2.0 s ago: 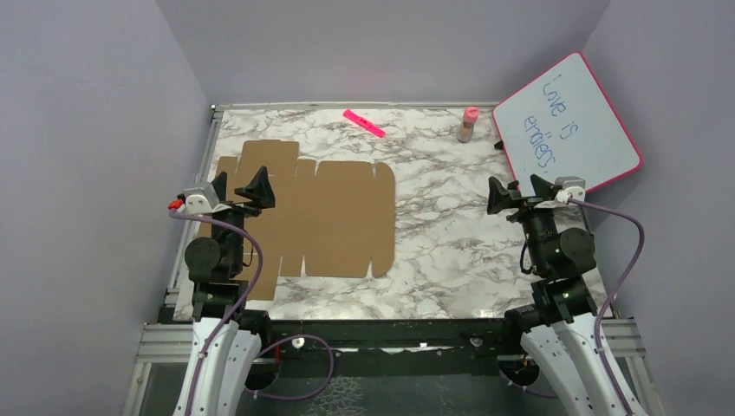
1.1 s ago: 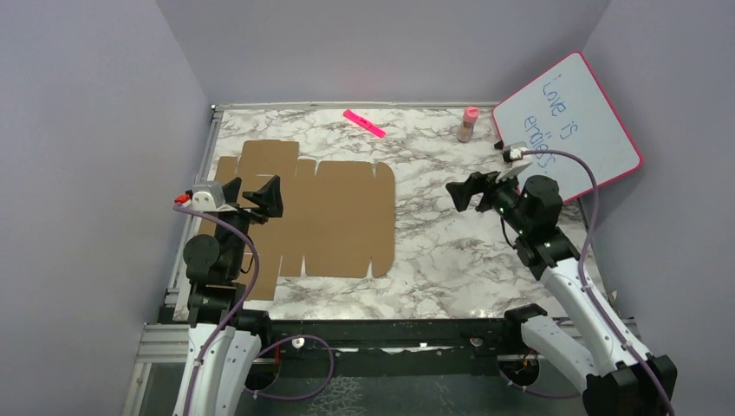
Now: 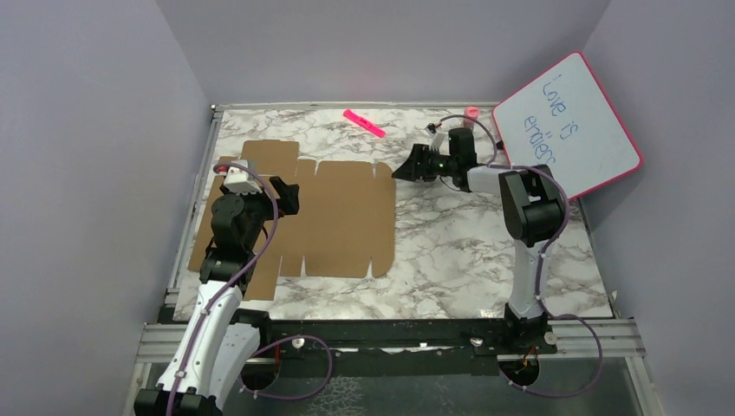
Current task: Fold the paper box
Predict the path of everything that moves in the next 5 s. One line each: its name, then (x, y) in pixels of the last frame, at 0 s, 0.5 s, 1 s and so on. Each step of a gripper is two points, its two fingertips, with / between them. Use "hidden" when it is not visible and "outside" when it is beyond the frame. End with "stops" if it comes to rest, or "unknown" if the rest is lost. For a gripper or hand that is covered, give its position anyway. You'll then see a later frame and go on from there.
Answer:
flat brown cardboard box blank: (295, 217) (295, 217) (294, 216) (309, 215) (330, 219) (339, 225) (339, 225) (339, 225) (353, 233) (361, 240) (361, 240)
robot's left gripper: (264, 187)/(297, 184) (266, 188)/(298, 185) (268, 187)/(300, 185) (275, 187)/(307, 187) (271, 193)/(301, 186) (262, 214)/(289, 197) (260, 222)/(286, 204) (267, 226)/(294, 210) (286, 212)/(313, 201) (306, 189)/(333, 181) (258, 207)/(285, 192)
robot's right gripper: (393, 175)/(406, 175) (385, 170)/(393, 171) (385, 178)/(385, 178) (407, 190)/(407, 190) (435, 221)/(436, 221) (445, 224)/(460, 230) (415, 198)/(431, 199) (407, 207)/(417, 208) (419, 237)/(427, 237) (425, 216)/(444, 216) (427, 177)/(444, 180)

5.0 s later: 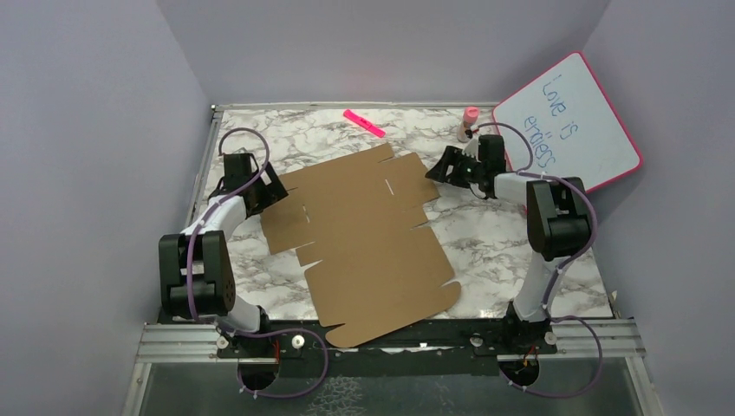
flat brown cardboard box blank: (361, 240) (361, 240) (366, 245) (371, 247) (371, 247) (372, 248) (378, 252) stops
robot's left gripper: (258, 208)/(285, 193) (265, 212)/(291, 199) (270, 199)/(295, 186) (280, 178)/(301, 165) (286, 175)/(306, 164) (294, 173)/(310, 165) (322, 176)/(336, 172) (324, 176)/(335, 173) (327, 174)/(330, 173) (333, 168)/(333, 168) (350, 169)/(350, 169)
robot's right gripper: (426, 175)/(442, 179) (430, 180)/(433, 181) (448, 197)/(448, 197) (456, 183)/(463, 186) (440, 158)/(451, 162) (421, 160)/(431, 164) (393, 165)/(403, 168) (381, 175)/(391, 178) stops

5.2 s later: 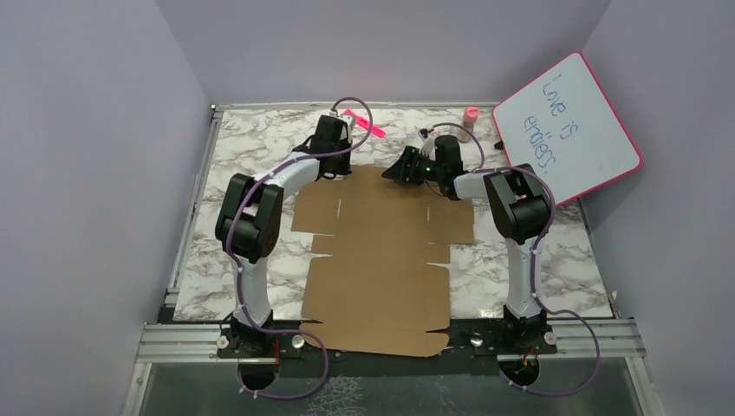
robot's left gripper: (347, 169)/(349, 169) (313, 170)/(334, 171) (288, 203)/(313, 197) (287, 209)/(312, 202) (285, 213)/(309, 204) (291, 212)/(311, 204) (291, 207)/(310, 200) (301, 205)/(321, 200) (303, 206)/(324, 202) (305, 206)/(316, 204) (312, 202)/(313, 202)
robot's right gripper: (383, 176)/(393, 178) (383, 178)/(394, 180) (387, 196)/(398, 198) (382, 193)/(392, 194) (381, 189)/(391, 190) (381, 189)/(392, 190) (381, 189)/(392, 189) (381, 189)/(392, 189) (381, 188)/(392, 189) (384, 193)/(395, 194) (379, 199)/(390, 200)

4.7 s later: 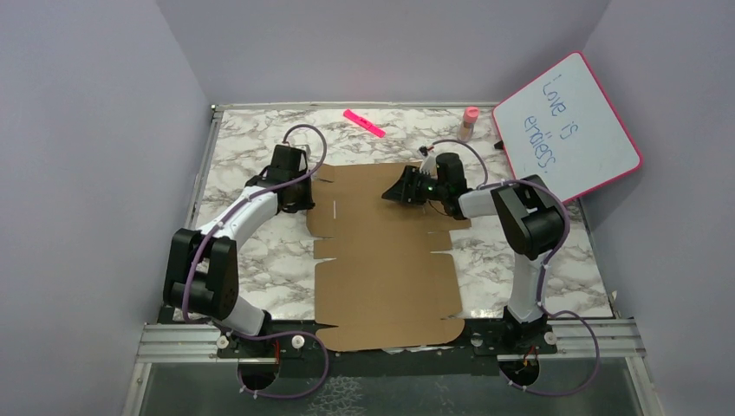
flat brown cardboard box blank: (385, 252) (385, 252) (385, 252) (386, 252) (387, 250) (387, 238) stops
robot's left gripper: (310, 204)/(313, 204) (313, 204)/(315, 204) (321, 202)/(323, 203) (339, 198)/(343, 200) (335, 194)/(347, 202) (284, 175)/(314, 177) (298, 224)/(326, 217) (309, 232)/(334, 223) (314, 236)/(338, 226) (322, 234)/(341, 226) (330, 224)/(347, 217)
robot's right gripper: (382, 196)/(393, 198) (379, 198)/(390, 199) (379, 198)/(390, 199) (380, 198)/(390, 199) (380, 196)/(390, 197) (376, 181)/(388, 184) (383, 191)/(396, 193) (388, 206)/(400, 207) stops

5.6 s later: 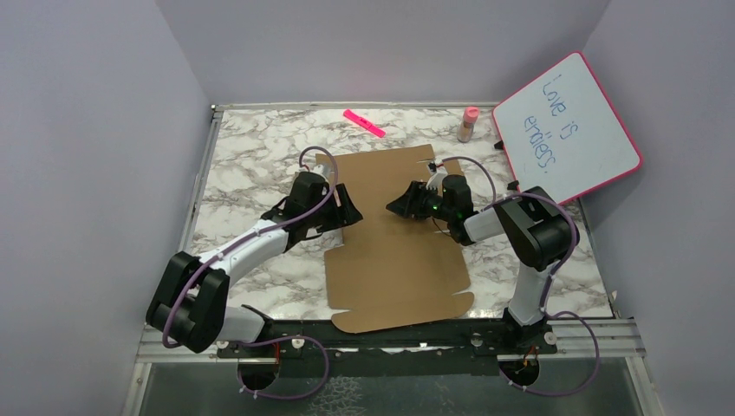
robot's left gripper: (342, 222)/(361, 217) (330, 194)/(356, 191) (357, 196)/(382, 194) (375, 184)/(399, 185) (375, 191)/(398, 193) (373, 190)/(396, 192) (370, 189)/(394, 191) (372, 188)/(395, 190) (375, 186)/(397, 188) stops
robot's right gripper: (387, 207)/(399, 206) (392, 201)/(407, 200) (408, 208)/(429, 207) (420, 177)/(447, 176) (423, 154)/(448, 155) (427, 149)/(448, 152) (425, 153)/(442, 156) (424, 153)/(436, 155) (432, 152)/(436, 152) (420, 152)/(424, 152) (421, 153)/(430, 151)

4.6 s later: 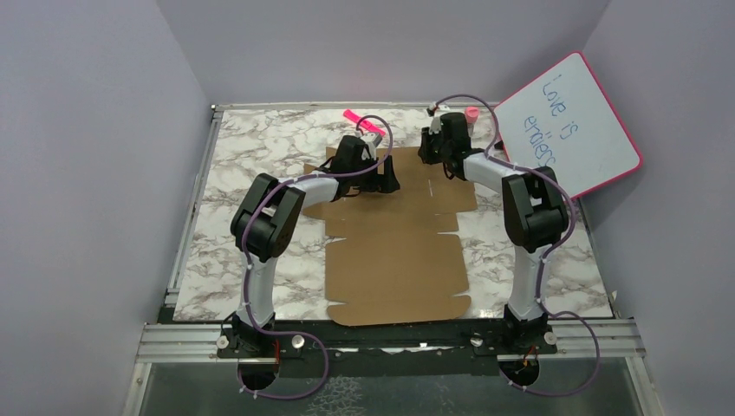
robot's right gripper: (418, 153)/(422, 153) (424, 150)/(434, 148) (463, 170)/(480, 172) (467, 187)/(479, 192) (468, 189)/(470, 190) (457, 185)/(457, 185) (452, 182)/(452, 182) (439, 177)/(439, 177) (423, 178)/(424, 177) (428, 188)/(439, 185) (449, 203)/(472, 203)

